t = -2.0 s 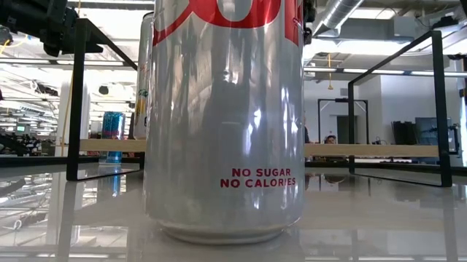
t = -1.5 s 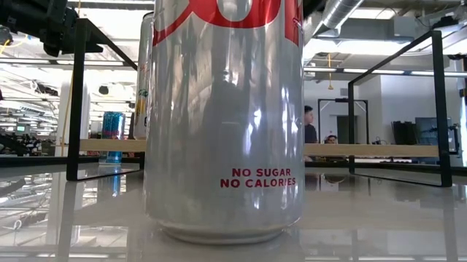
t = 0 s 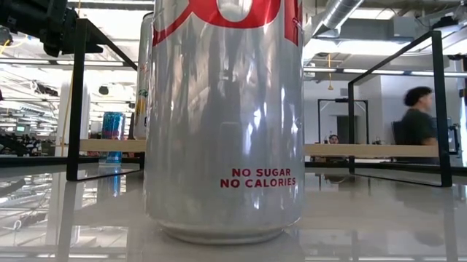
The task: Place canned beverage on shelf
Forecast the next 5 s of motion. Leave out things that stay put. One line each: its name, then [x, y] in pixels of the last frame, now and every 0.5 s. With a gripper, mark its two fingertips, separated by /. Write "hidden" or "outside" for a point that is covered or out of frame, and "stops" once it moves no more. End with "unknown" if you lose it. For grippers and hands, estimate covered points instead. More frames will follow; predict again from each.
silver Diet Coke can: [225, 116] [225, 116] [225, 116] [225, 116] [225, 116] [225, 116] [232, 106] [275, 51] [311, 43] [332, 52] [332, 84]
robot's right gripper: outside outside outside outside outside outside/[213, 18] outside/[214, 19] outside outside [324, 15]/[318, 30] [327, 61]/[325, 70]

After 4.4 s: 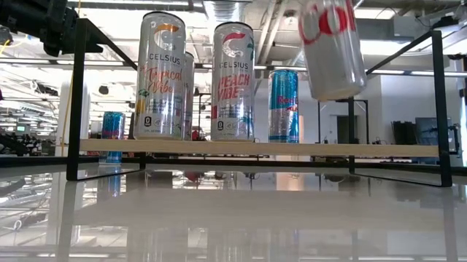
silver Diet Coke can: [332, 45] [332, 77] [333, 109] stops
robot's right gripper: outside/[312, 18] [329, 56]/[326, 66] [325, 79]/[325, 84] [325, 84]/[325, 90] [326, 85]/[326, 91] [327, 74]/[328, 83] [320, 40]/[320, 55] [351, 65]/[349, 70] [350, 88]/[350, 88] [343, 87]/[343, 87] [343, 91]/[343, 91]

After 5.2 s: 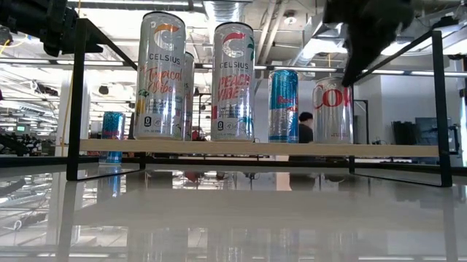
robot's left gripper: [103, 49]/[108, 43] [103, 49]/[108, 43] [103, 49]/[108, 43] [105, 52]/[109, 31] [131, 52]/[142, 46] [122, 82]/[135, 80] [114, 105]/[128, 105] [111, 107]/[124, 108] [109, 115]/[120, 115] stops
robot's right gripper: [343, 87]/[343, 87] outside outside outside outside [286, 0]/[285, 1] [285, 3]/[283, 4] [288, 7]/[286, 7] [291, 3]/[289, 3] stops

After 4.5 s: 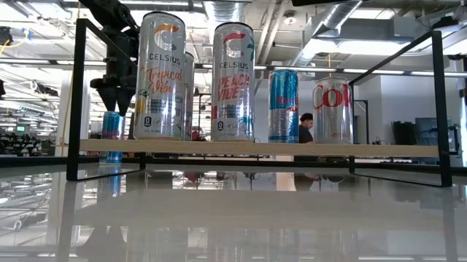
blue Red Bull can: [112, 138] [115, 145] [117, 151] [117, 153] [117, 154] [117, 155] [118, 154] [123, 143] [144, 92] hidden hidden
robot's left gripper: [112, 115]/[122, 115] [113, 115]/[121, 115] [130, 90]/[136, 88] [121, 106]/[119, 103] [123, 126]/[105, 127] [122, 139]/[102, 141] [119, 150]/[99, 152] [113, 152]/[99, 153] [145, 89]/[139, 92] outside outside
robot's right gripper: [291, 3]/[289, 3] [291, 3]/[289, 3] [291, 3]/[289, 4] [292, 9]/[291, 9] [289, 13]/[288, 13] [293, 15]/[291, 16] [287, 21]/[285, 22] [287, 22]/[285, 23] [268, 23]/[267, 23] outside outside

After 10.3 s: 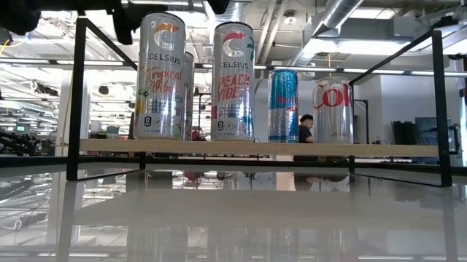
blue Red Bull can: hidden hidden [264, 3] [299, 17] [298, 44] [297, 71] [297, 86] [296, 84] [299, 88] stops
robot's left gripper: [166, 4]/outside [146, 17]/outside [139, 19]/outside [138, 22]/outside [138, 25]/[141, 2] [139, 28]/[141, 5] stops
robot's right gripper: outside outside outside outside [331, 17]/[318, 37] [311, 49]/[301, 66] [307, 56]/[297, 73] [302, 53]/[292, 71] [304, 59]/[294, 76] [303, 65]/[293, 81] [306, 67]/[294, 85]

